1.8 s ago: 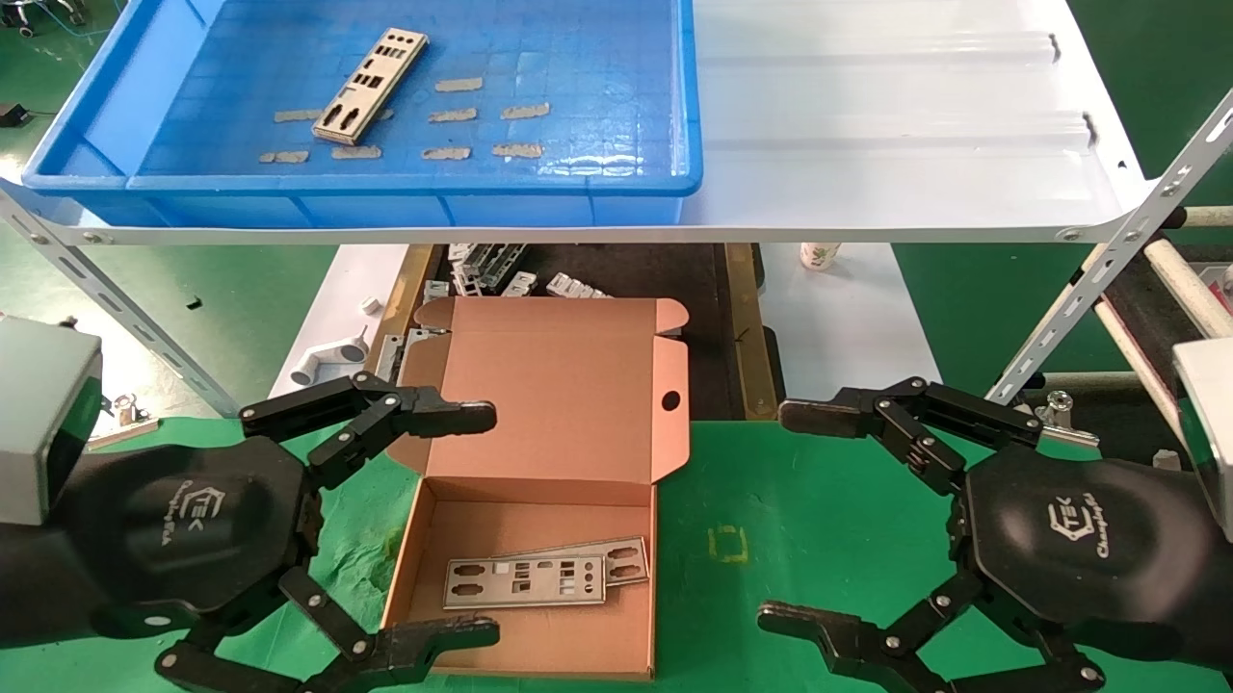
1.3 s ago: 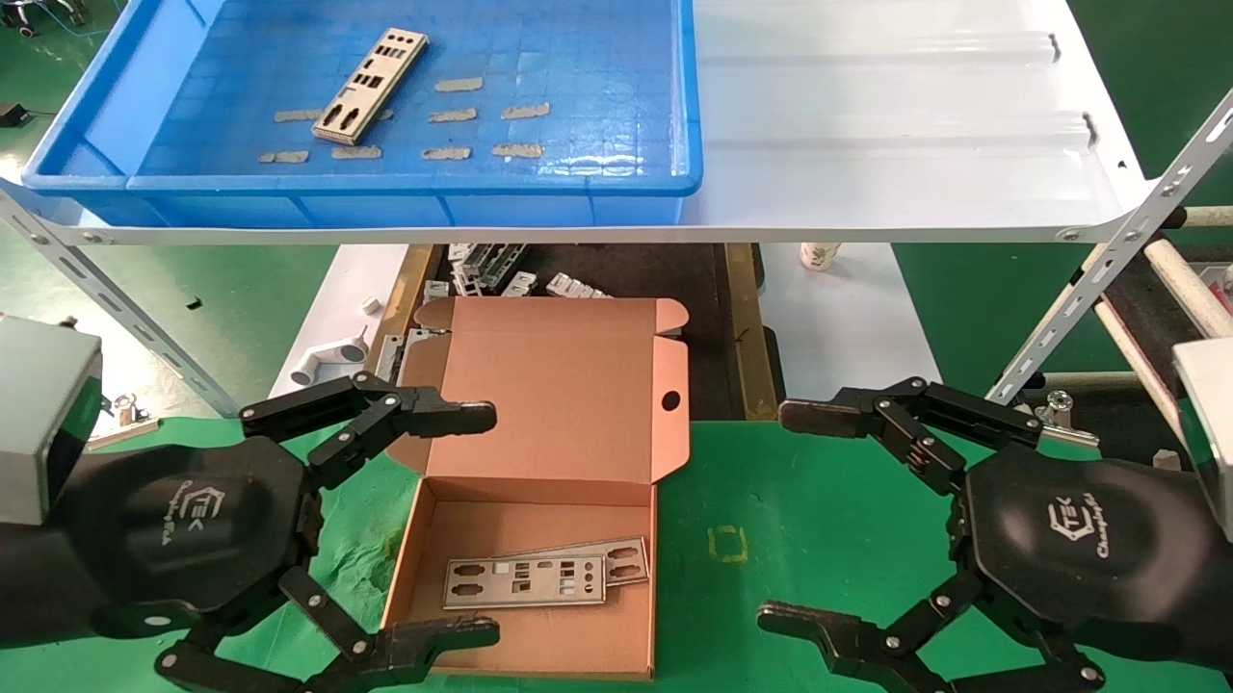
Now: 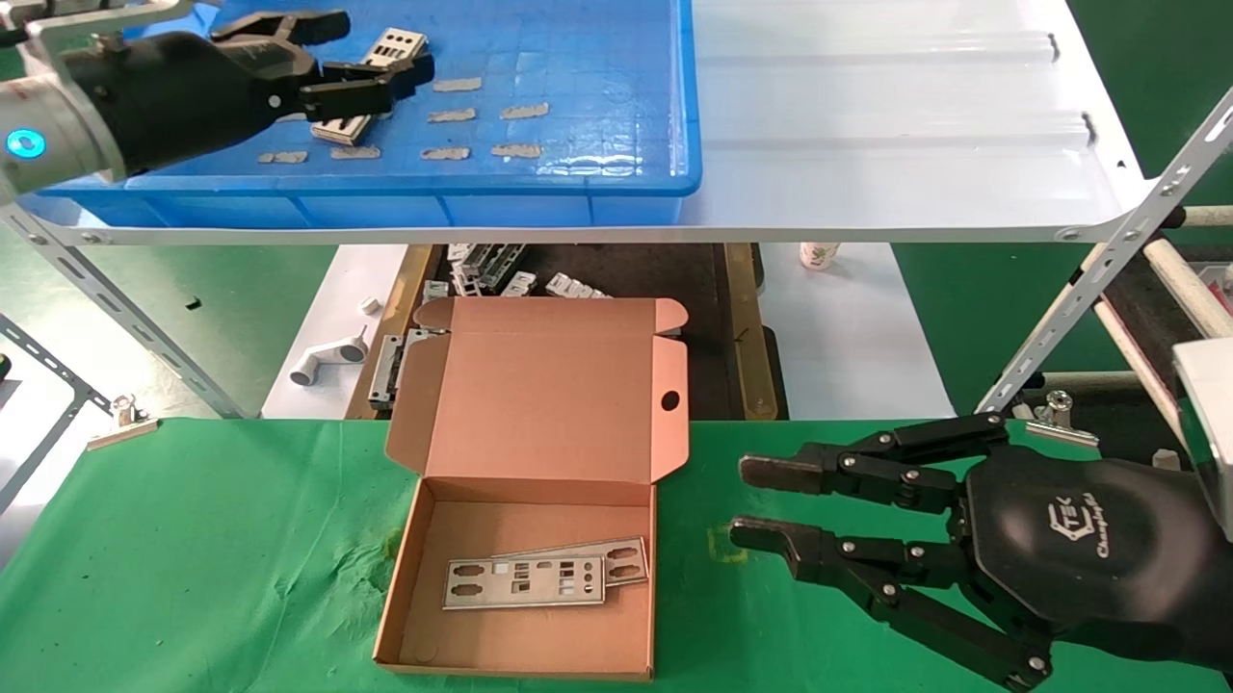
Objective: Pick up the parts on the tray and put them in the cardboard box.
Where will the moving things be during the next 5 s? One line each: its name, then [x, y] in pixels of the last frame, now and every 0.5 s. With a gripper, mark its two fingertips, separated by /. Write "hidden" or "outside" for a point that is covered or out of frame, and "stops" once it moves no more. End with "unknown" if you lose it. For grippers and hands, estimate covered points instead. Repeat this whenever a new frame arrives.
metal I/O shield plate: [372, 85] [372, 85] [372, 85] [371, 84] [368, 82] [363, 70] [358, 15] [485, 58] [570, 414] [552, 504] [542, 574]
left gripper: [349, 23]/[434, 67] [335, 40]/[421, 78] [318, 52]/[405, 82] [319, 50]/[393, 71] [346, 59]/[397, 72] [352, 48]/[395, 59] [351, 0]/[397, 8] [482, 10]/[512, 56] [570, 383]/[559, 450] [564, 475]/[557, 534] [561, 544]/[558, 598]
right gripper: [740, 470]/[732, 531] [739, 483]/[734, 517] [738, 493]/[736, 506] stops

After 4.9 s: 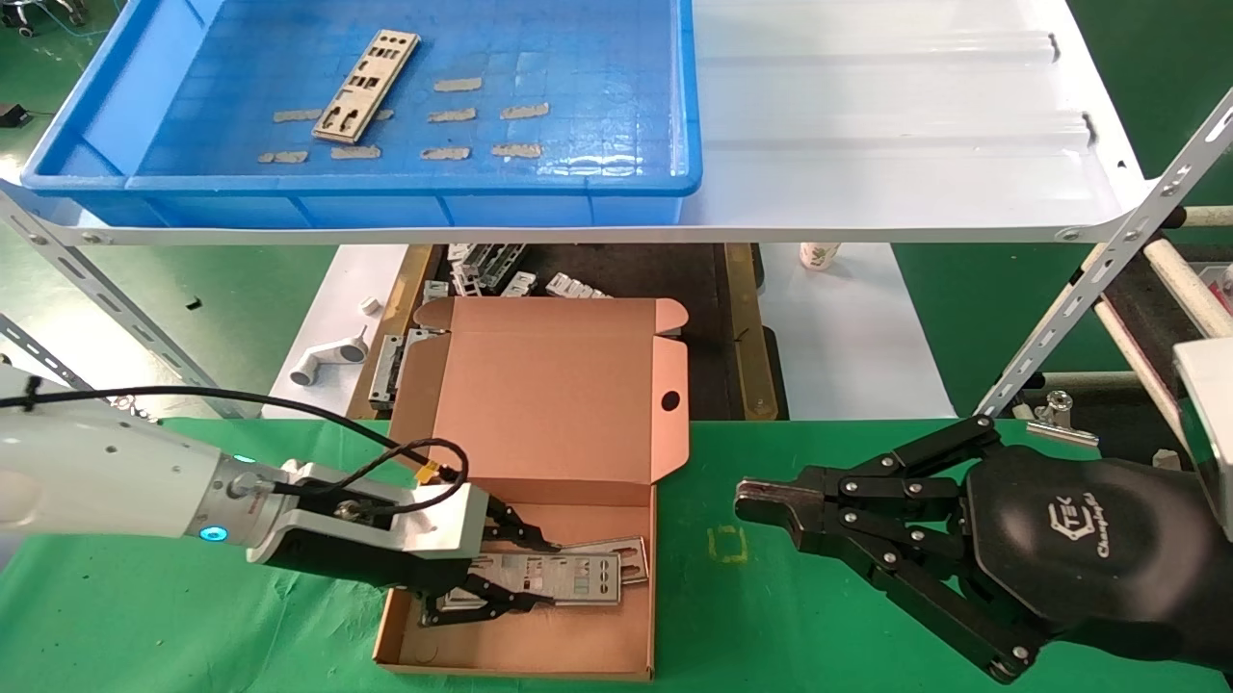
left gripper: [559, 549]/[555, 601] [572, 527]/[572, 587] [566, 504]/[559, 606] [574, 460]/[580, 587] [547, 447]/[551, 607] [520, 434]/[522, 627] [493, 422]/[493, 647] [494, 417]/[496, 639] stops
right gripper: [738, 493]/[736, 506] [738, 493]/[736, 506] [738, 493]/[736, 506] [738, 477]/[732, 522] [752, 456]/[741, 553] [766, 435]/[750, 585] [780, 414]/[759, 616] stops

